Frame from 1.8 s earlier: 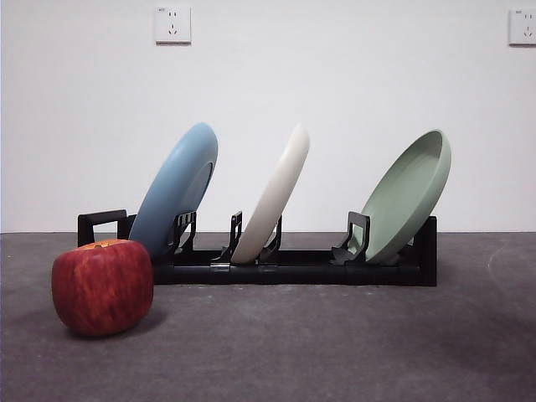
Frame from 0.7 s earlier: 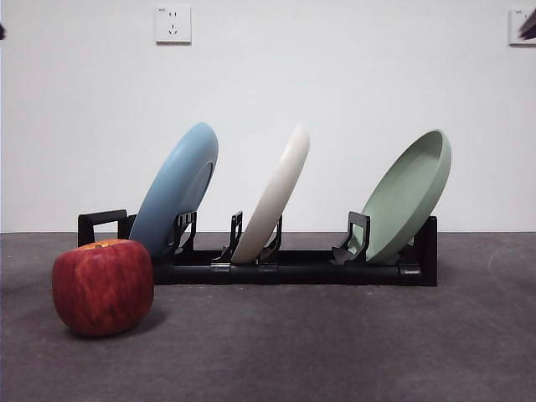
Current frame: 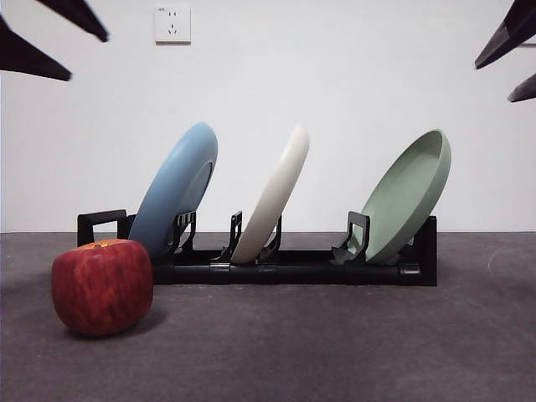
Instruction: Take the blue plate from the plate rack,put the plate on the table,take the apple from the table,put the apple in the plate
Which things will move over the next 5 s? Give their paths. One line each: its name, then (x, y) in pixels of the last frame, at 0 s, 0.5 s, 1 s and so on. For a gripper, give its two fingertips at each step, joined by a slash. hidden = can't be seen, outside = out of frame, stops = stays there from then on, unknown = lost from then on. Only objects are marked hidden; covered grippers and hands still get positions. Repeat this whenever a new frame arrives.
blue plate: (174, 192) (174, 192) (174, 192) (166, 87) (178, 48) (251, 135) (308, 252) (325, 327) (326, 332) stops
left gripper: (70, 77)/(107, 39) (161, 107)/(198, 82) (190, 132)/(212, 130) outside outside (356, 161)/(369, 170) (376, 249)/(389, 261) (399, 336)/(418, 361) (312, 98)/(389, 114) outside outside
right gripper: (477, 67)/(509, 100) (477, 67)/(509, 100) (477, 67)/(509, 100) (477, 65)/(509, 97) (477, 30)/(508, 61) (482, 2)/(513, 24) outside outside (448, 0)/(479, 14) (326, 11)/(380, 67) (150, 140)/(238, 172)

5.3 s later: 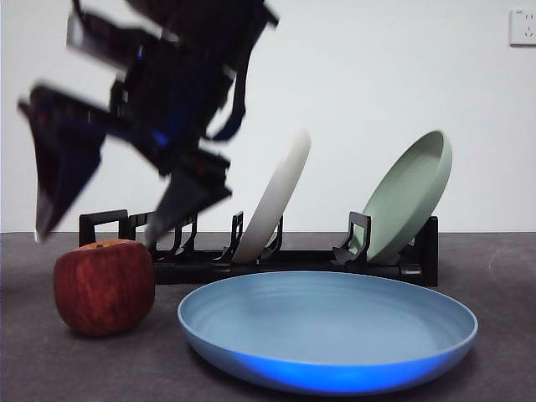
red apple: (103, 287) (108, 282) (226, 162) (316, 235) (323, 283) stops
right gripper: (39, 240)/(149, 242) (56, 294)/(148, 277) (180, 165)/(261, 165) (271, 245)/(352, 228) (290, 209)/(371, 210) (317, 7)/(397, 57) outside (468, 81)/(473, 84) stops

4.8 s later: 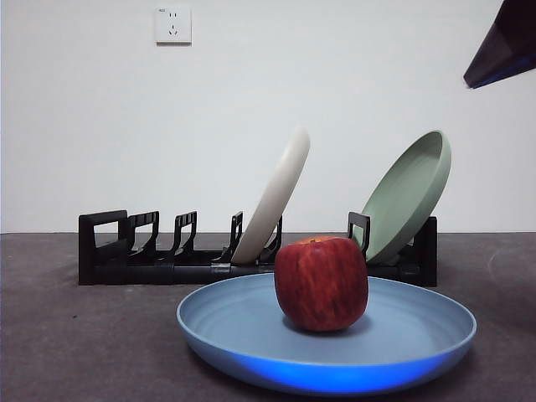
right gripper: (466, 84)/(472, 88) (466, 84)/(472, 88) (529, 41)/(532, 45) outside outside outside outside outside outside outside outside

